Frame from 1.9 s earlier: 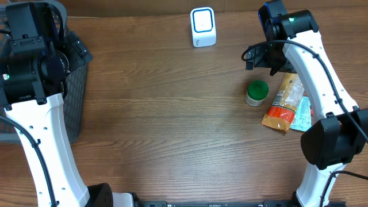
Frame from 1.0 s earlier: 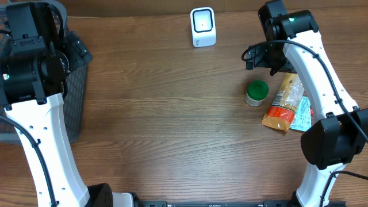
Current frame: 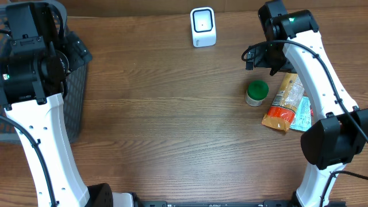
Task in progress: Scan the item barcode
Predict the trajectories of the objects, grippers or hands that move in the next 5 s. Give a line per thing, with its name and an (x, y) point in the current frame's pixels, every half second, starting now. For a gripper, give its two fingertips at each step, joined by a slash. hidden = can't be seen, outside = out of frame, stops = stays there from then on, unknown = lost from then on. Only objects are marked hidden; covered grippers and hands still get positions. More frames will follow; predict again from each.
robot's right gripper: (255, 69)/(287, 69) (253, 69)/(285, 69) (280, 59)/(325, 58) (336, 93)/outside (322, 109)/(359, 101) (300, 111)/(333, 105) (281, 112)/(311, 111) (277, 116)/(306, 116) stops

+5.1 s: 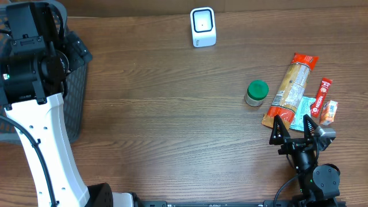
robot's left gripper: (40, 74)/(74, 50) (19, 91)/(56, 60) (47, 168)/(81, 140) (51, 127)/(82, 108) (67, 121)/(100, 118) (91, 117)/(117, 111) (99, 119)/(123, 113) (110, 124)/(139, 121) stops

